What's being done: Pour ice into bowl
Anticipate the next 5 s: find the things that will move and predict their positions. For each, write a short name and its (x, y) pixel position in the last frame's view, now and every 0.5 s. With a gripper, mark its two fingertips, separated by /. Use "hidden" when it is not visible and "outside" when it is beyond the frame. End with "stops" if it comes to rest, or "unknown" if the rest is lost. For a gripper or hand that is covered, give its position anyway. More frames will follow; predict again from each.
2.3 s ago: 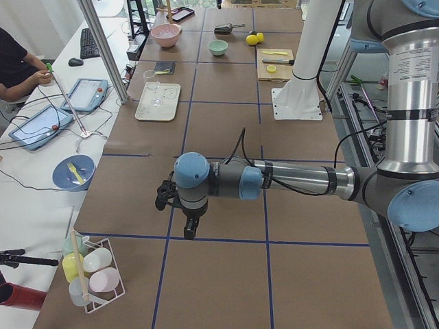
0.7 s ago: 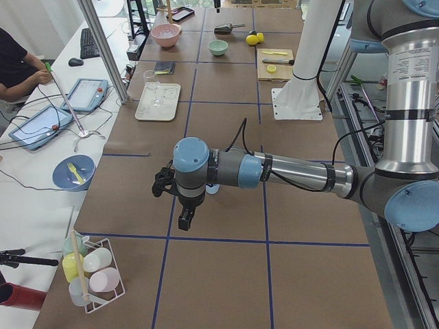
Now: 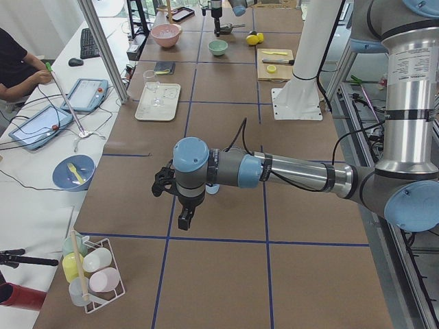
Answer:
green bowl: (217, 47) (217, 47) (217, 47) (218, 53) (218, 64) (219, 82) (219, 101) (219, 107) stops
robot's left gripper: (187, 226)/(196, 203) (187, 226)/(196, 203) (187, 226)/(196, 203) (187, 226)/(196, 202) (187, 225)/(196, 202) (186, 224)/(196, 201) (185, 223)/(196, 200) (183, 216)/(195, 194) (186, 200)/(198, 182) (205, 179)/(211, 161) (221, 181)/(223, 163)
robot's right gripper: (219, 37)/(218, 32) (219, 46)/(218, 41) (218, 47)/(218, 45) (217, 45)/(217, 45) (219, 56)/(219, 56) (223, 87)/(224, 87) (224, 102)/(224, 102) (224, 106)/(224, 105) (221, 101)/(224, 98) (217, 83)/(223, 80) (216, 80)/(223, 76)

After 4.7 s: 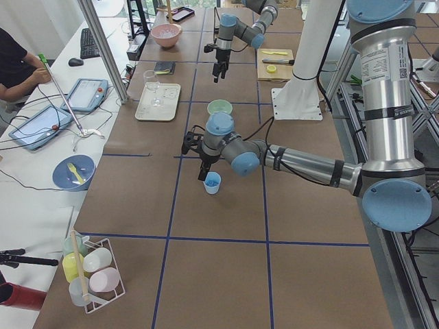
light blue cup: (212, 183) (212, 183) (212, 183) (212, 183) (212, 183) (211, 183) (211, 182) (211, 183) (209, 174) (207, 164) (205, 153)
robot's left gripper: (213, 179)/(218, 162) (225, 183)/(226, 165) (233, 195)/(232, 177) (227, 196)/(227, 179) (225, 196)/(225, 179) (221, 198)/(221, 182) (214, 194)/(215, 178) (210, 195)/(210, 179) (207, 194)/(207, 179) (203, 189)/(204, 178) (198, 157)/(202, 149)
robot's right gripper: (216, 82)/(223, 78) (217, 79)/(223, 76) (216, 77)/(222, 74) (211, 68)/(218, 66) (210, 52)/(216, 50) (210, 51)/(216, 49) stops

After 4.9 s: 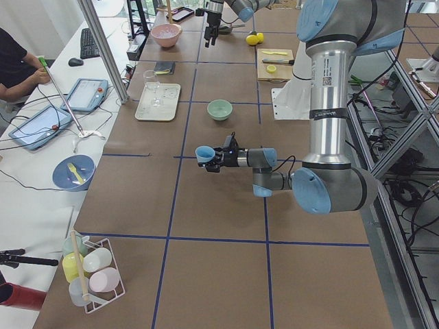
light blue cup: (205, 156) (208, 132) (212, 115) (215, 113) (217, 109) (218, 106) (218, 105) (219, 104) (220, 106) (221, 113) (220, 125)
robot's left gripper: (198, 161)/(203, 151) (197, 133)/(202, 128) (205, 117)/(211, 116) (208, 108)/(214, 113) (211, 107)/(217, 115) (211, 103)/(217, 113) (213, 103)/(218, 113) (213, 102)/(218, 113) (212, 102)/(218, 111) (216, 114)/(221, 117) (217, 130)/(219, 128)

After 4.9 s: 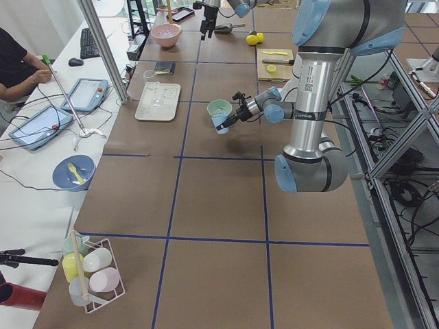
light blue cup: (220, 123) (220, 141) (215, 161) (211, 174) (209, 179) (209, 180) (208, 182) (207, 185) stops
robot's left gripper: (217, 128)/(220, 126) (215, 148)/(217, 142) (211, 169)/(213, 161) (207, 182)/(208, 171) (206, 191)/(207, 181) (205, 192)/(206, 181) (204, 192)/(204, 181) (203, 194)/(204, 183) (203, 195)/(204, 184) stops

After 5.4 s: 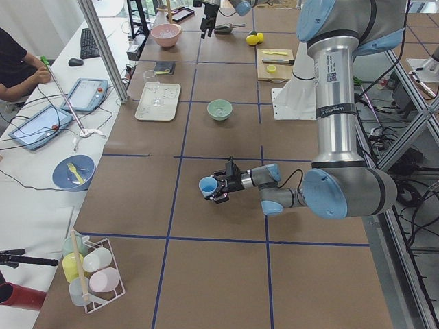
robot's left gripper: (205, 198)/(206, 182) (206, 198)/(206, 182) (206, 198)/(207, 181) (208, 197)/(209, 181) (212, 198)/(213, 182) (217, 201)/(219, 185) (225, 202)/(228, 185) (236, 201)/(241, 185) (241, 206)/(248, 189) (225, 204)/(236, 188) (193, 206)/(205, 191)
robot's right gripper: (204, 40)/(210, 38) (204, 40)/(210, 38) (205, 39)/(211, 37) (205, 38)/(211, 36) (205, 38)/(211, 36) (205, 38)/(211, 36) (205, 38)/(211, 37) (205, 39)/(211, 37) (209, 44)/(214, 42) (213, 54)/(218, 51) (215, 65)/(219, 61)

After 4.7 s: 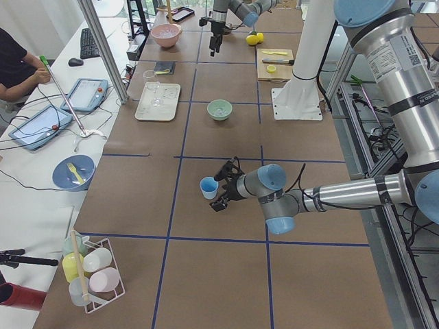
green bowl: (219, 110) (219, 110) (219, 110) (219, 110) (219, 108) (218, 106) (219, 93) (221, 73) (223, 53) (224, 44) (224, 46)
robot's left gripper: (215, 205)/(227, 189) (184, 206)/(195, 189) (176, 206)/(184, 185) (175, 214)/(182, 193) (175, 213)/(181, 192) (176, 215)/(183, 194) (179, 216)/(186, 195) (179, 214)/(186, 193) stops
robot's right gripper: (213, 57)/(218, 53) (215, 69)/(219, 64) (219, 89)/(223, 83) (221, 104)/(224, 96) (222, 107)/(224, 102) (223, 105)/(223, 105) (219, 92)/(219, 92) (219, 66)/(219, 66) (222, 46)/(222, 46) (226, 42)/(226, 41) (225, 44)/(225, 43)

